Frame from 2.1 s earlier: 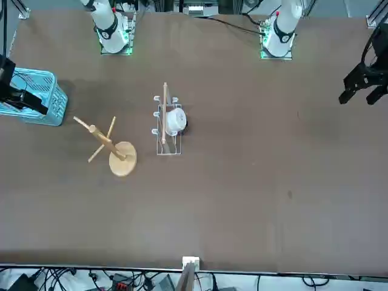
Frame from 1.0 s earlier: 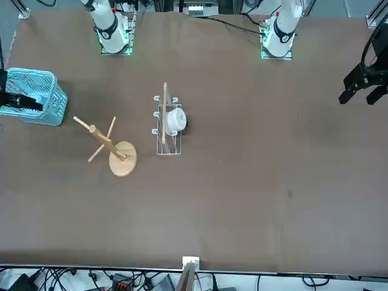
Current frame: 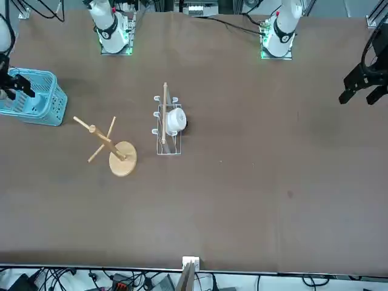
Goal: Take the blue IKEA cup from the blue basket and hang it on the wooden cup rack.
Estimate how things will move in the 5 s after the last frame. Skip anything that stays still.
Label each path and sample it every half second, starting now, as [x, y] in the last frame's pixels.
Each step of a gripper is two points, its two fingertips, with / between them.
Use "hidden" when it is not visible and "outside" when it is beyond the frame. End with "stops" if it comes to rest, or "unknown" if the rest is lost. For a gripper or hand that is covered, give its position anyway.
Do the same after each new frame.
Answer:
left gripper: [33, 96]/[13, 99] [37, 101]/[19, 104] [40, 102]/[23, 106] [44, 105]/[27, 109] [44, 104]/[27, 108] [44, 103]/[28, 107] [45, 102]/[29, 106] stops

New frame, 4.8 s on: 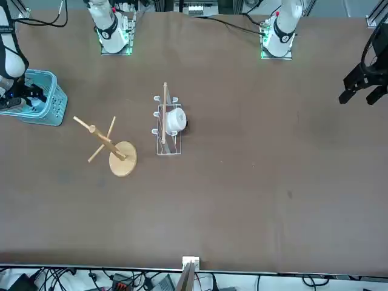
light blue plastic cup: [36, 104] [36, 104] [33, 104] [23, 102] [12, 98] [8, 95] [15, 96] [35, 105] [55, 114] [65, 121] [72, 126]
left gripper: [45, 101]/[31, 105] [45, 101]/[31, 105] [42, 101]/[27, 105] [29, 97]/[11, 101] [15, 89]/[0, 97] [8, 82]/[0, 100] [16, 81]/[0, 104] [35, 90]/[22, 113] [54, 99]/[44, 122] [64, 106]/[55, 128] [71, 111]/[62, 134]

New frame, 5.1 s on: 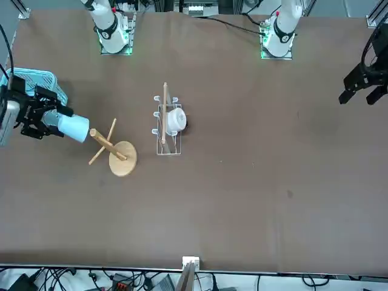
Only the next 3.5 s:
light blue plastic cup: [73, 127] [76, 131] [82, 127] stops
left gripper: [73, 113]/[64, 135] [76, 117]/[67, 139] [76, 117]/[67, 140] [69, 117]/[57, 137] [56, 116]/[38, 132] [44, 116]/[22, 126] [47, 114]/[28, 116] [55, 111]/[52, 115]

